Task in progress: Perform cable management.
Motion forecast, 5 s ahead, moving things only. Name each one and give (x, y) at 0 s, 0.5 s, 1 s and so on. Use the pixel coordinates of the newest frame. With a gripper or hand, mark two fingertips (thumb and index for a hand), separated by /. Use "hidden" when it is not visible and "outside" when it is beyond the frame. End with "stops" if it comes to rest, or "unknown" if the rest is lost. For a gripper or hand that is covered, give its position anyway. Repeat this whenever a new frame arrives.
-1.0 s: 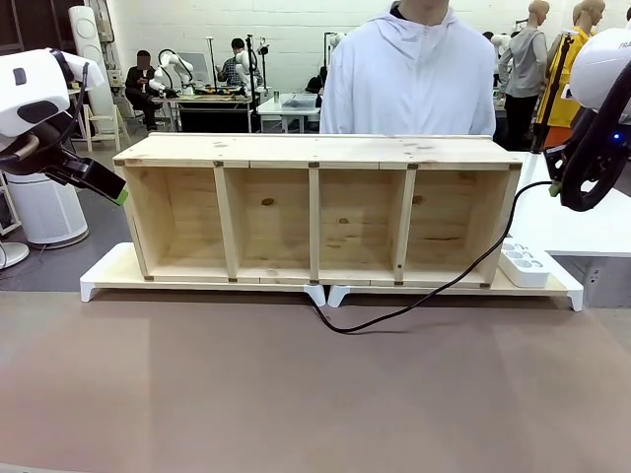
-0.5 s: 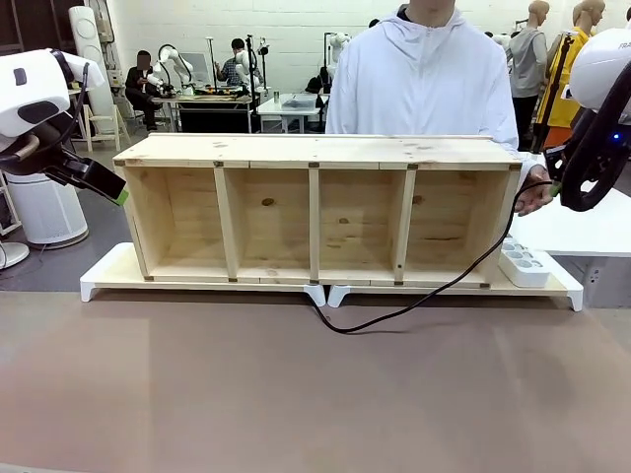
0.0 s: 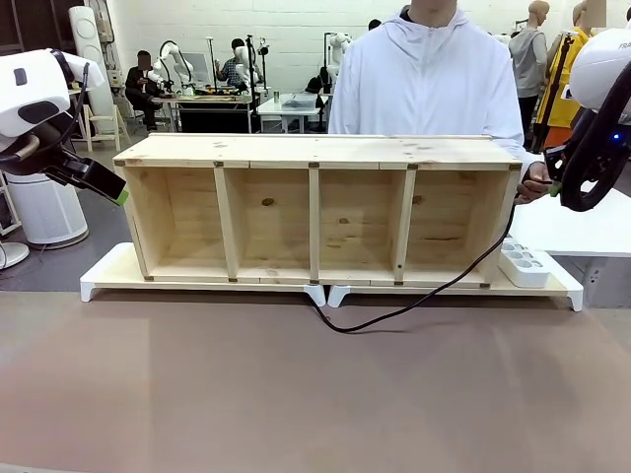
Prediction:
black power cord with plug: (451, 282) (451, 280) (456, 278) (463, 275) (464, 275) (467, 276) (475, 271) (476, 270) (491, 291) (478, 315) (501, 320)
right gripper: (552, 193)/(556, 195) (550, 193)/(560, 196) (544, 192)/(569, 198) (539, 189)/(574, 199) stops
human hand: (532, 178)/(524, 185) (533, 177)/(523, 185) (536, 181)/(523, 189) (539, 188)/(524, 196) (548, 196)/(539, 206) (570, 205)/(569, 219) (601, 207)/(598, 219) (610, 205)/(611, 227) (624, 204)/(622, 224) outside outside

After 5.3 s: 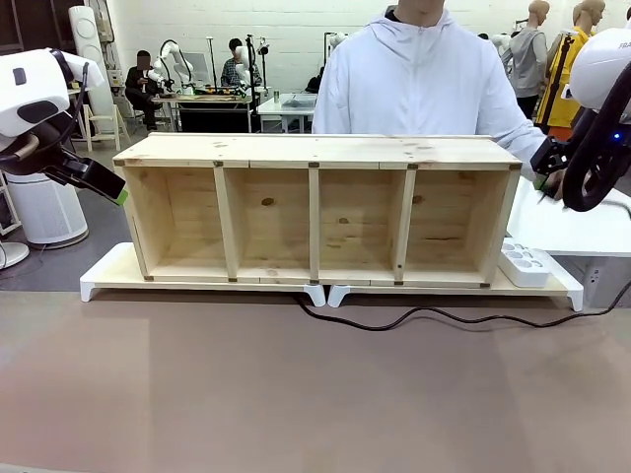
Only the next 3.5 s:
human hand: (544, 191)/(557, 198) (517, 245)/(532, 259) (514, 253)/(531, 266) (516, 255)/(531, 260) (518, 256)/(530, 254) outside outside outside

